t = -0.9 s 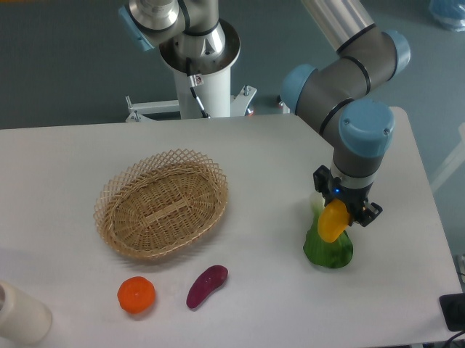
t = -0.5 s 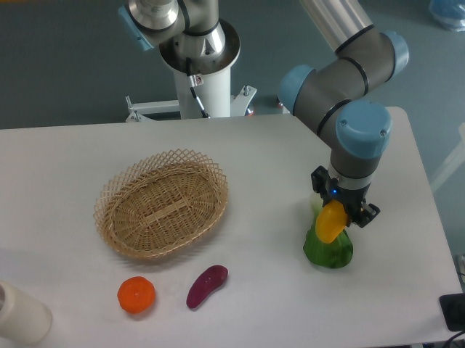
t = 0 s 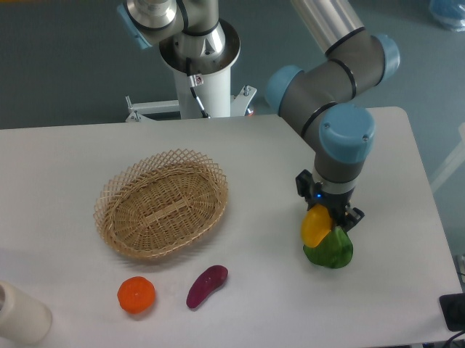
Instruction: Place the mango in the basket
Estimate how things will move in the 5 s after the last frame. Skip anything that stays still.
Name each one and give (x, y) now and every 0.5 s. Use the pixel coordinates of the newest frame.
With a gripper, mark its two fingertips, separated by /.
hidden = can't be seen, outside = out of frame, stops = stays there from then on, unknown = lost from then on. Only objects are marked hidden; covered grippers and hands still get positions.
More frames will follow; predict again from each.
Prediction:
yellow mango: (321, 218) (277, 228) (221, 222) (185, 212) (171, 211) (160, 210) stops
gripper: (334, 226)/(313, 209) (295, 237)/(274, 220) (225, 233)/(208, 215) (173, 214)/(160, 195) (162, 214)/(149, 192) (165, 215)/(146, 186) (181, 225)/(154, 202) (238, 226)/(206, 203) (295, 232)/(260, 209) (327, 231)/(293, 206) (351, 221)/(319, 195)

